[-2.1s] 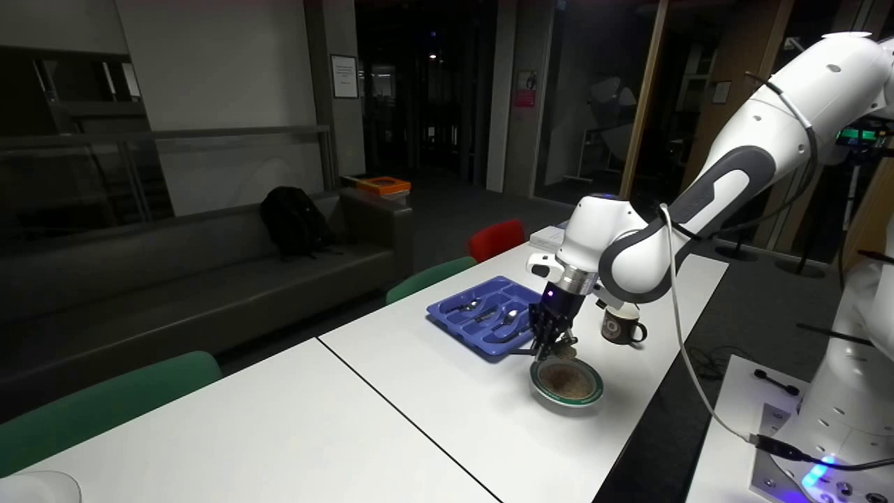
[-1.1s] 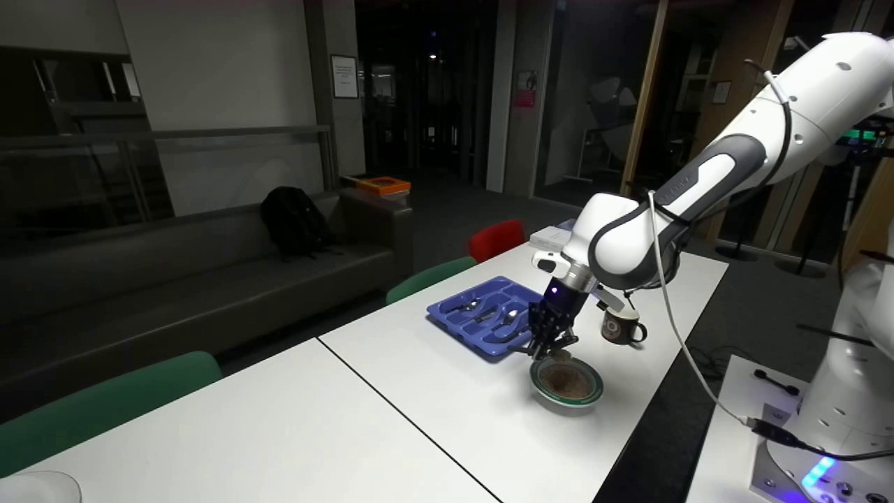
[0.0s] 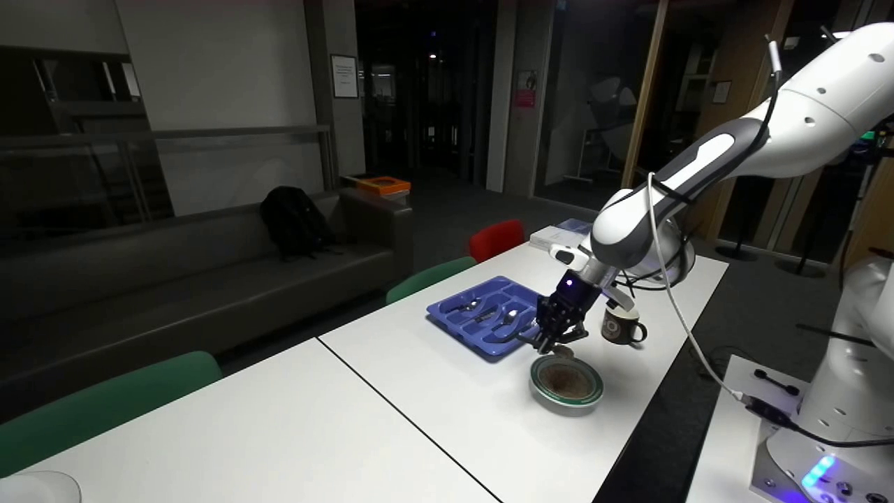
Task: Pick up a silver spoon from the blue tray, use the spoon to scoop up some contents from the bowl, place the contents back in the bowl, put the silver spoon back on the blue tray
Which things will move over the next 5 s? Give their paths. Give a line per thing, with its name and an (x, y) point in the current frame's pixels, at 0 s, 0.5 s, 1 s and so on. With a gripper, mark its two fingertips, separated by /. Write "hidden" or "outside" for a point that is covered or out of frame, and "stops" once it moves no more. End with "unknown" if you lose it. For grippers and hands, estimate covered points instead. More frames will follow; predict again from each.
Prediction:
gripper: (535, 348)/(539, 352) (535, 343)/(539, 347) (535, 342)/(539, 346) (536, 342)/(540, 346) (541, 342)/(545, 346) (546, 340)/(550, 344) stops

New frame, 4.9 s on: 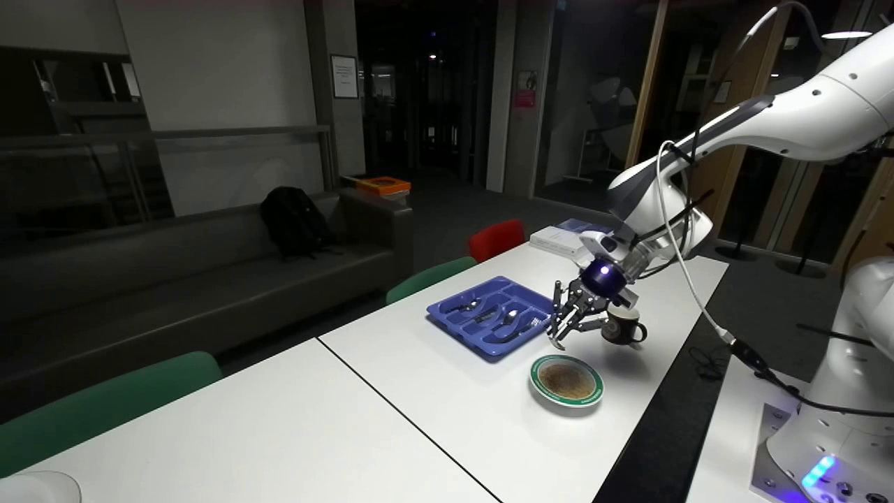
silver spoon: (552, 338) (552, 330) (556, 319) (560, 324) (557, 325) (554, 326) (550, 327) (540, 320) (529, 314) (518, 306) (499, 292)
gripper: (548, 335)/(553, 339) (550, 327)/(555, 331) (554, 312)/(559, 316) (557, 319)/(562, 323) (557, 333)/(562, 337) (547, 331)/(552, 334) (544, 325)/(548, 329) (531, 302)/(536, 305) (529, 305)/(533, 308) (517, 301)/(522, 304) (498, 290)/(502, 292)

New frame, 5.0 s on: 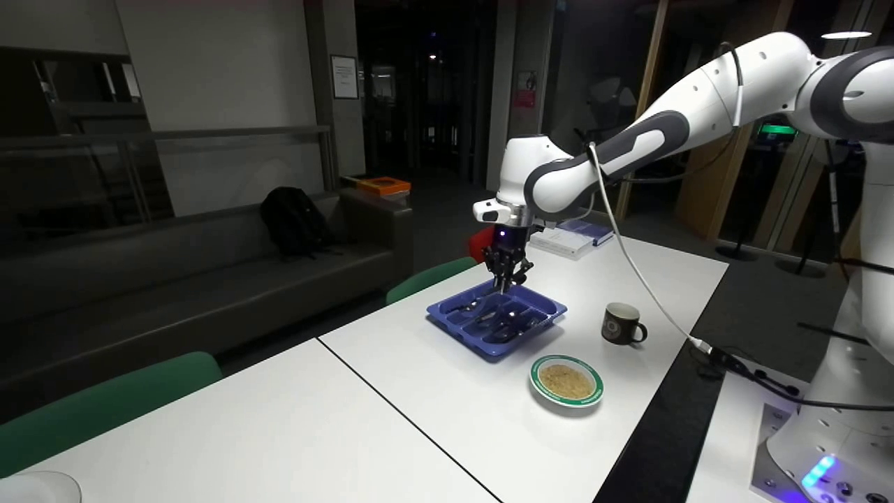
silver spoon: (499, 292) (496, 294) (493, 297) (492, 303) (493, 308) (493, 310) (492, 314) stops
gripper: (498, 290)/(502, 292) (490, 289)/(494, 291) (492, 293)/(496, 295) (488, 298)/(492, 300) (492, 305)/(495, 307) (490, 305)/(493, 308) (492, 315)/(495, 317) stops

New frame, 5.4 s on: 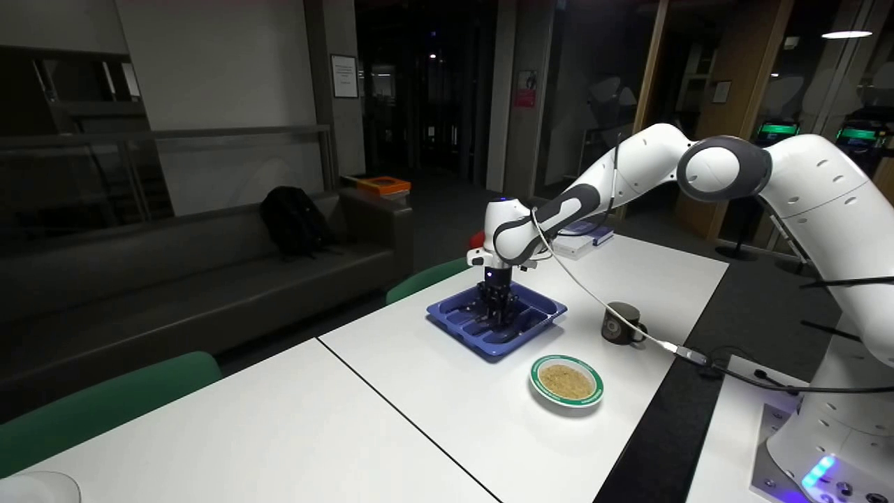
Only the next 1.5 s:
gripper: (491, 317)/(501, 322) (484, 308)/(505, 319) (485, 287)/(508, 299) (514, 282)/(540, 294)

